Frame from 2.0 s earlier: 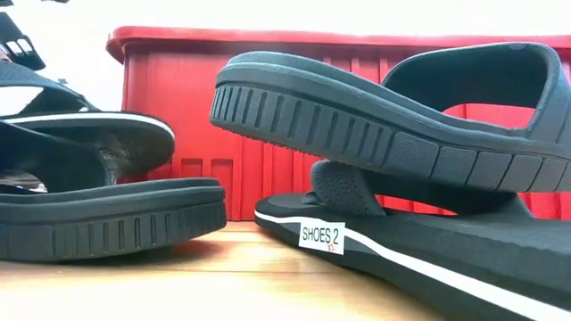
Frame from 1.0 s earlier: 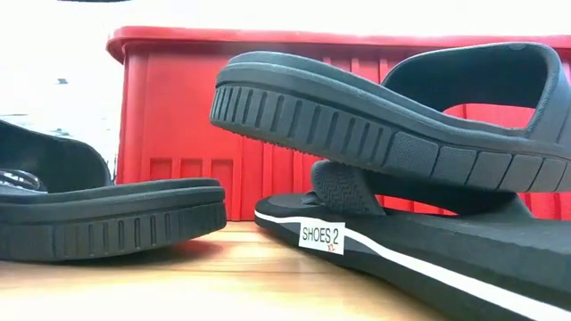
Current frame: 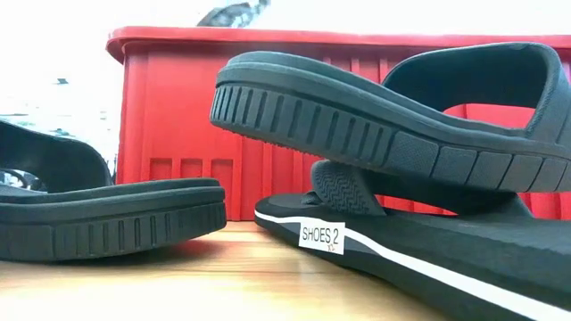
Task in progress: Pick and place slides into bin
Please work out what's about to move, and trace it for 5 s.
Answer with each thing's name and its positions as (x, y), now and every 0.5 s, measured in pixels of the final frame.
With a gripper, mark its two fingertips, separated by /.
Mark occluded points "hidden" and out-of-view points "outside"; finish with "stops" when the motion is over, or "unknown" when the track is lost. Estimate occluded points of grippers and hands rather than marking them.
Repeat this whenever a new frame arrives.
left gripper: (198, 37)/(205, 39) (248, 62)/(255, 62) outside outside outside outside outside outside (227, 67)/(250, 61) (212, 54)/(231, 46) (180, 23)/(193, 23)

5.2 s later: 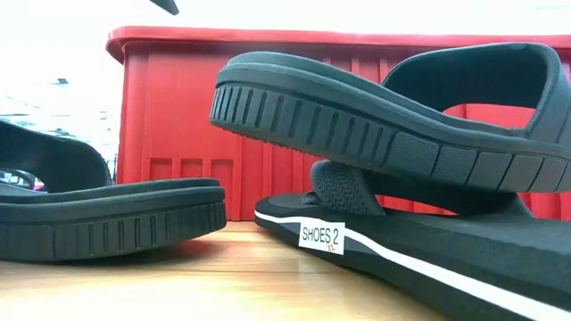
black ridged slide: (94, 203) (94, 203) (94, 203) (94, 203) (94, 203) (94, 203) (94, 203) (94, 203) (100, 202) (113, 200) (125, 199)
left gripper: (166, 9)/(178, 13) (200, 30)/(212, 18) (206, 42)/(221, 32) (172, 41)/(188, 34) (102, 22)/(113, 22) (46, 7)/(54, 12) outside outside outside outside outside

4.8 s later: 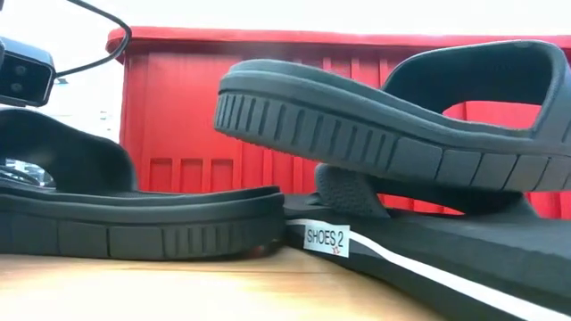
black ridged slide: (120, 201) (132, 197) (121, 154) (140, 82) (168, 4) hidden hidden (346, 11) (360, 12) stops
black ridged slide: (410, 121) (421, 118) stops

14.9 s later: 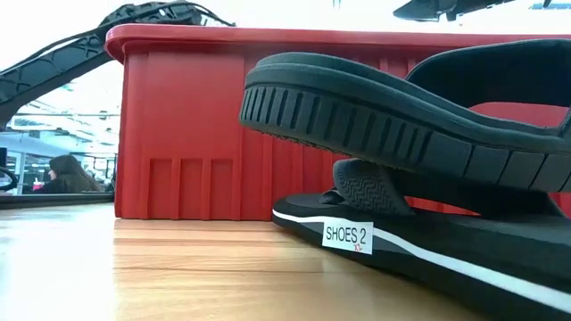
left gripper: outside outside outside (287, 52)/(303, 46) (290, 28)/(301, 21) (291, 13)/(298, 6) (291, 13)/(298, 6) (291, 13)/(298, 7) (290, 14)/(297, 8) (279, 19)/(286, 12) outside
right gripper: (393, 12)/(400, 18) (393, 12)/(400, 18) (390, 29)/(398, 33) (395, 40)/(405, 44) outside outside outside outside outside outside (406, 46)/(419, 50)

